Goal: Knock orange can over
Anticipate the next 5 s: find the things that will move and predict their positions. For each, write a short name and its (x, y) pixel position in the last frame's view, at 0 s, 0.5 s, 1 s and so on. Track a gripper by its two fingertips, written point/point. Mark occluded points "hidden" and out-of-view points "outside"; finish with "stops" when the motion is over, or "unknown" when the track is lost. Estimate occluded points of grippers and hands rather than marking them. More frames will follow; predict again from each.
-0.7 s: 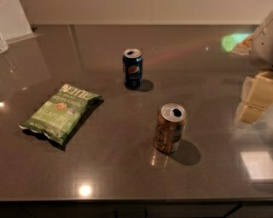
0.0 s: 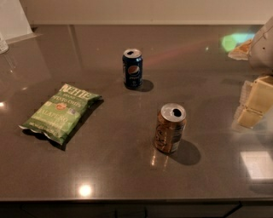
orange soda can: (170, 128) (170, 128) (170, 128) (170, 128) (170, 128) (170, 128) (170, 126) (171, 119) (177, 109) (184, 104) (192, 107)
robot gripper: (229, 55)/(236, 129) (219, 72)/(227, 145) (203, 84)/(211, 154) (192, 85)/(196, 153) (184, 86)/(186, 155) (175, 91)/(176, 155) (169, 100)/(168, 142) (167, 103)/(164, 129) (172, 95)/(170, 118) (178, 91)/(177, 113) (184, 94)/(186, 117)

